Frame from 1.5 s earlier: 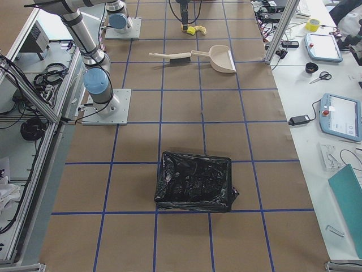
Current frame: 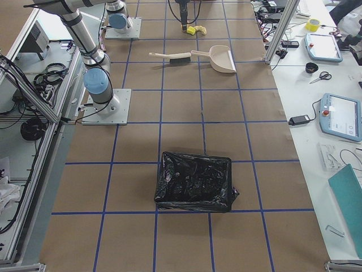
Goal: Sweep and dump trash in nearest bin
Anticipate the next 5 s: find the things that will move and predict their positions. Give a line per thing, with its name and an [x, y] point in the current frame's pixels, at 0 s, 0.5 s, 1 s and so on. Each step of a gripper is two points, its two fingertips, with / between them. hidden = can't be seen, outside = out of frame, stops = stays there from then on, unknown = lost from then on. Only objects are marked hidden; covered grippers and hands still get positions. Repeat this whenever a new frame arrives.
robot's left gripper: outside outside outside outside [200, 1]/[204, 8] [207, 13]/[210, 19] [207, 28]/[209, 36] [206, 41]/[208, 49] [203, 50]/[205, 58] [199, 51]/[200, 58] [198, 54]/[199, 59]
robot's right gripper: [184, 20]/[185, 31] [184, 20]/[185, 31] [184, 21]/[185, 31] [184, 21]/[184, 31] [181, 21]/[182, 32] [163, 28]/[165, 38] [155, 43]/[157, 53] [155, 50]/[157, 59] [155, 52]/[157, 60] [154, 54]/[156, 62] [154, 56]/[155, 62]

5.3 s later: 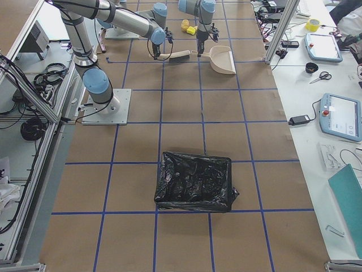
beige hand brush: [174, 56] [174, 55] [174, 55] [176, 52] [178, 49] [180, 45] [180, 43] [182, 37] [183, 31] [184, 30] [186, 29]
beige dustpan: [220, 60] [226, 40] [232, 21] [224, 13] [212, 7] [201, 2] [197, 5] [197, 8] [197, 12] stops
robot's left gripper: [198, 54]/[199, 58] [203, 48]/[203, 51] [211, 17]/[211, 20] outside outside outside outside outside outside stops
robot's right gripper: [154, 58]/[155, 61] [154, 58]/[155, 60] [154, 55]/[154, 58] [154, 51]/[153, 53] [156, 45]/[155, 47] [163, 37]/[160, 39] [166, 33]/[164, 34] [168, 26]/[166, 28] [171, 22]/[168, 23] stops

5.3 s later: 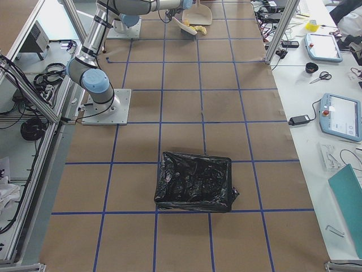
beige hand brush: [186, 29] [190, 26] [192, 24] [193, 23] [194, 22] [194, 21] [196, 22] [201, 27] [204, 30] [204, 27] [204, 23]
brown potato-like lump: [185, 25] [190, 20] [194, 16] [196, 13] [197, 11] [197, 11] [198, 11] [201, 11] [203, 11] hidden hidden
yellow sponge piece: [192, 30] [197, 27] [200, 25] [200, 25] [200, 25] [200, 25] [200, 25] [201, 25] [201, 24] [201, 21] [200, 19]
small croissant: [201, 29] [206, 29] [210, 29] [210, 29] [210, 29] [210, 29] [210, 29] [210, 28] [210, 27] [209, 23] [208, 20]
robot's right gripper: [172, 21]/[170, 22] [174, 18]/[172, 20] [175, 17]/[173, 20] [174, 18]/[174, 21] [173, 17]/[173, 20] [173, 16]/[173, 19] [175, 17]/[174, 19] [183, 21]/[182, 23] [187, 22]/[185, 24] [187, 23]/[185, 26] [183, 23]/[183, 25]

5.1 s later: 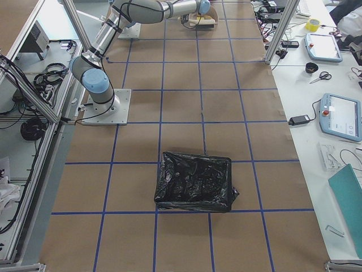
beige hand brush: [204, 23] [201, 21] [197, 25] [192, 33] [187, 42] [183, 47] [180, 51] [178, 54] [178, 56] stops
small croissant: [208, 19] [208, 17] [209, 14] [210, 12] [211, 10] hidden hidden hidden hidden hidden hidden
robot's left gripper: [200, 1]/[197, 1] [200, 1]/[197, 1] [200, 1]/[197, 1] [200, 1]/[197, 1] outside outside outside outside outside outside outside
robot's right gripper: [182, 22]/[182, 25] [178, 23]/[179, 26] [179, 19]/[180, 22] [177, 19]/[177, 22] [168, 36]/[168, 38] [159, 48]/[158, 50] [158, 52]/[157, 54] stops

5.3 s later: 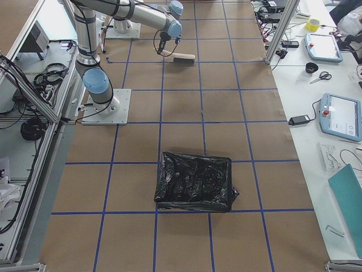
beige dustpan: hidden hidden hidden hidden hidden [235, 15] [230, 28] [224, 44] [221, 51] [219, 56] [218, 59]
robot's left gripper: outside outside outside outside outside [212, 7]/[211, 10] [206, 27]/[206, 29] [201, 40]/[201, 43] [198, 47]/[198, 50] [196, 50]/[196, 53] [196, 52]/[196, 55]
robot's right gripper: [158, 53]/[158, 55] [160, 51]/[158, 56] [165, 43]/[162, 51] [164, 26]/[161, 34] [163, 16]/[162, 25] [176, 19]/[177, 29] [186, 27]/[188, 37] [189, 28]/[191, 38] [188, 28]/[189, 38] stops

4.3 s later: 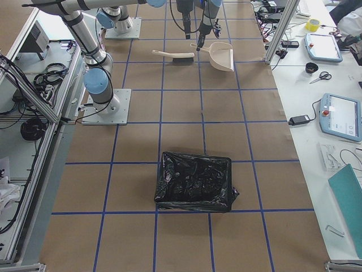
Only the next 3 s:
robot's left gripper: [197, 49]/[197, 52] [196, 51]/[196, 54] [196, 52]/[196, 55] [196, 50]/[195, 56] [201, 36]/[201, 43] [208, 0]/[211, 6] outside

